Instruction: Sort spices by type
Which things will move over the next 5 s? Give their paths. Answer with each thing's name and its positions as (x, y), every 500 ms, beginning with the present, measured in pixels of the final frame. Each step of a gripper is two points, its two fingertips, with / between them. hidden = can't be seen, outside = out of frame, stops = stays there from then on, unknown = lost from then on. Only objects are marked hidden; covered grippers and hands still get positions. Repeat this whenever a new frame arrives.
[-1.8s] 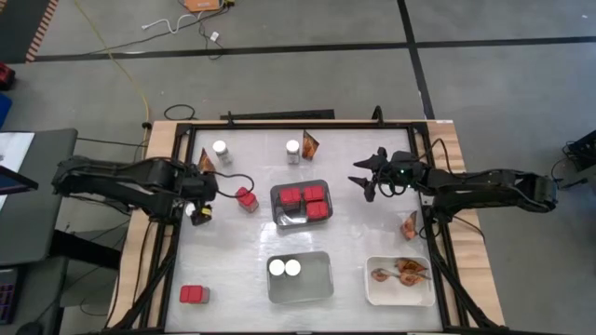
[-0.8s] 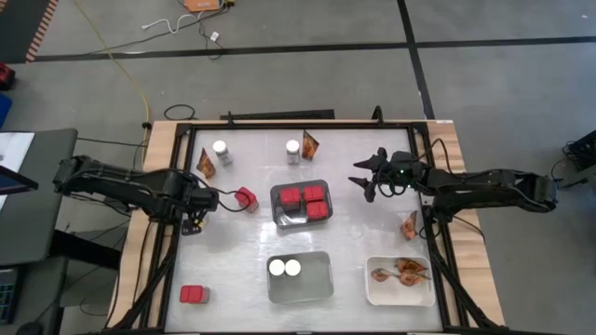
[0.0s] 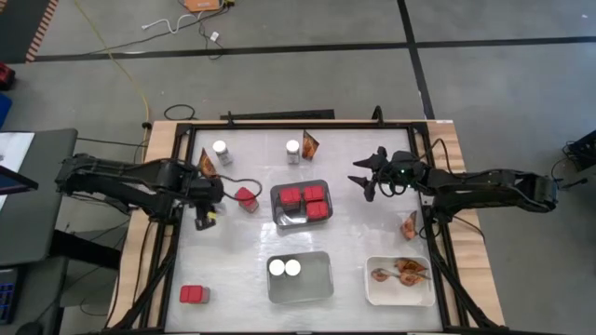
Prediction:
white-capped spice jar: (215, 207) (272, 208) (315, 240) hidden hidden hidden hidden (310, 263) stops
robot's left gripper: (213, 199)/(216, 210) (265, 198)/(268, 211) (312, 230)/(314, 243) (314, 251)/(315, 264) (311, 252)/(313, 264) (310, 254)/(313, 268) (309, 253)/(312, 272) (308, 254)/(313, 272) (307, 239)/(311, 258) (289, 213)/(289, 233) (260, 207)/(263, 226)

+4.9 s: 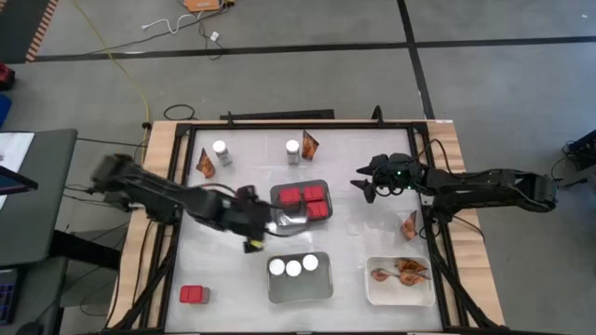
robot's left gripper: (267, 209)/(269, 228) (242, 194)/(245, 212) (231, 184)/(237, 199) stops
robot's right gripper: (350, 181)/(356, 171) (348, 176)/(353, 165) (338, 169)/(342, 156) (292, 178)/(296, 163) (255, 192)/(258, 176) (251, 200)/(253, 184) (253, 198)/(255, 182) (255, 197)/(258, 180) (255, 198)/(258, 178) (259, 198)/(263, 177) (271, 160)/(280, 141)

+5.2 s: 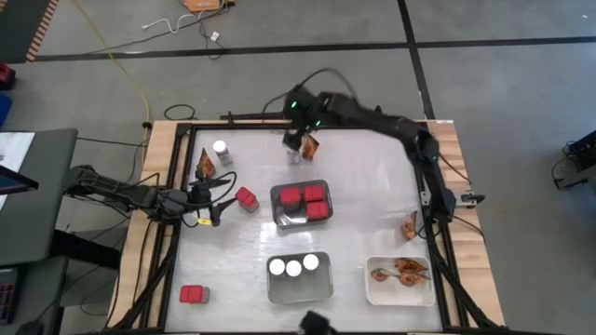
small black camera: (315, 324) (303, 327) (298, 322) (297, 322) (294, 329) hidden hidden hidden hidden hidden hidden
robot's right gripper: (285, 139)/(296, 121) (288, 152)/(292, 132) (289, 154)/(291, 134) (291, 160)/(293, 143) (289, 159)/(289, 148) (305, 167)/(305, 155) (352, 189)/(358, 178) (381, 203)/(393, 201) (370, 205)/(381, 205) (366, 206)/(385, 205) (371, 206)/(389, 202)

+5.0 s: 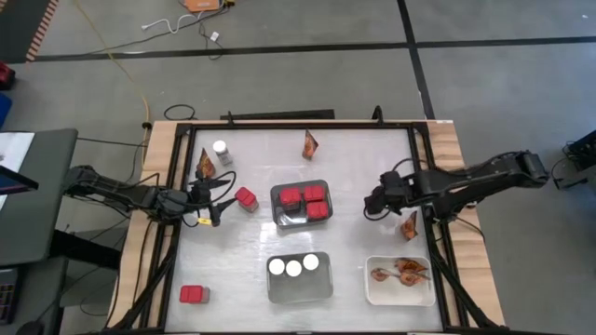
white-capped spice jar: hidden (374, 203) (374, 203) (374, 203) hidden hidden hidden (337, 228) hidden hidden hidden
robot's right gripper: (371, 206)/(389, 202) (378, 215)/(385, 197) (384, 217)/(389, 198) (384, 208)/(389, 187) (382, 210)/(379, 190) (379, 214)/(375, 198) (377, 215)/(375, 202) (351, 227)/(351, 212) (316, 262)/(316, 246) (315, 288)/(315, 272) (314, 288)/(315, 273)

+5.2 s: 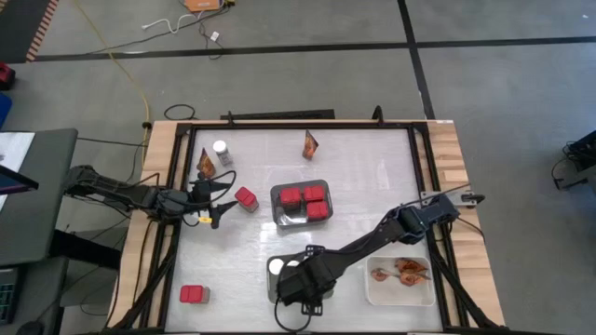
orange spice packet: hidden hidden hidden hidden hidden hidden hidden hidden hidden (386, 233) (370, 270)
robot's right gripper: (312, 289)/(313, 274) (314, 292)/(314, 275) (317, 291)/(318, 274) (327, 283)/(329, 265) (338, 287)/(342, 268) (376, 228)/(388, 216) (402, 213)/(418, 210) (410, 226)/(426, 225) (417, 225)/(417, 225) (386, 225)/(386, 225) (377, 267)/(377, 267)

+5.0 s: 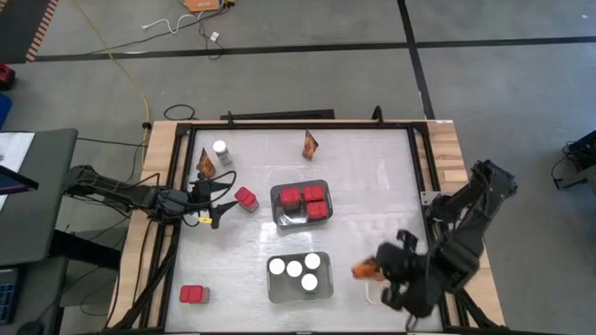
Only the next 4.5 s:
orange spice packet: (370, 270) (385, 278) (400, 285) (413, 291) stops
robot's right gripper: (377, 267)/(377, 267) (416, 291)/(416, 291) (424, 290)/(424, 290) (417, 290)/(417, 289) (419, 294)/(420, 291) (420, 294)/(421, 286) (410, 280)/(412, 266) (373, 225)/(379, 217) (368, 188)/(376, 182) (339, 195)/(344, 188)

